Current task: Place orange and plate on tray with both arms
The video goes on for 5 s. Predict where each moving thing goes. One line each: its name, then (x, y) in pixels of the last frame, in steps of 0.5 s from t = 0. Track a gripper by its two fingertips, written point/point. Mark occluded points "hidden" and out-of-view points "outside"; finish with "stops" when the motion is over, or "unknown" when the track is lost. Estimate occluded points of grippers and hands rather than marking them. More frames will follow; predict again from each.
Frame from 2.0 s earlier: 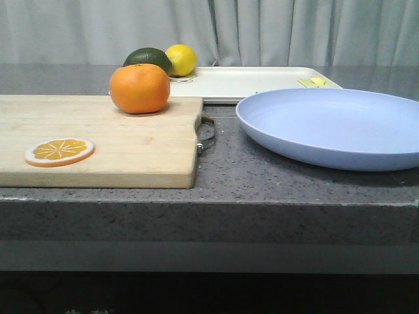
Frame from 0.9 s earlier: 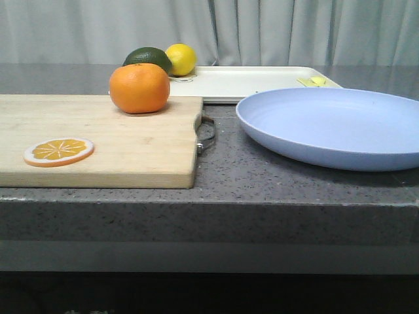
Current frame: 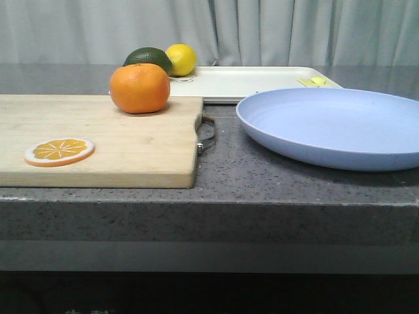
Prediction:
orange: (139, 88) (139, 88) (139, 88) (139, 88) (139, 88) (139, 88) (167, 80) (281, 69) (299, 83) (317, 96) (331, 107)
robot's left gripper: outside outside outside outside (118, 44)/(158, 49) (133, 80)/(171, 87) (162, 77)/(197, 84) (277, 65)/(318, 73) (320, 96)/(367, 108) (322, 65)/(375, 71) outside

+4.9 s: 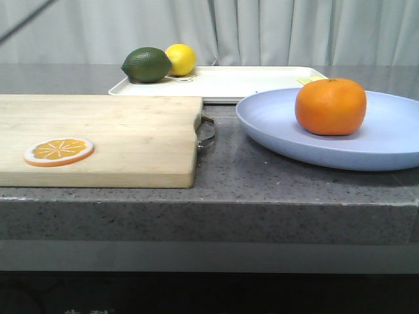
orange: (331, 107) (331, 107) (331, 107) (331, 107) (330, 107) (324, 106) (318, 105) (319, 112) (305, 79) (263, 30) (235, 46)
light blue plate: (338, 128) (338, 128) (338, 128) (338, 128) (337, 128) (333, 128) (329, 127) (326, 127) (314, 95) (271, 46) (243, 58)
robot's right gripper: outside outside outside outside outside outside outside outside outside (361, 39)/(364, 42) (312, 61)/(314, 63)

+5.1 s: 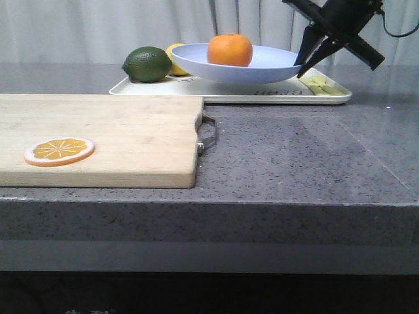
orange: (230, 52) (228, 61) (228, 65) (227, 69) stops
light blue plate: (238, 63) (236, 73) (237, 75) stops
robot's right gripper: (307, 68)/(310, 70) (305, 76)/(307, 78) (305, 75)/(307, 77) (302, 71)/(311, 79) (300, 62)/(320, 78) outside outside outside outside outside outside

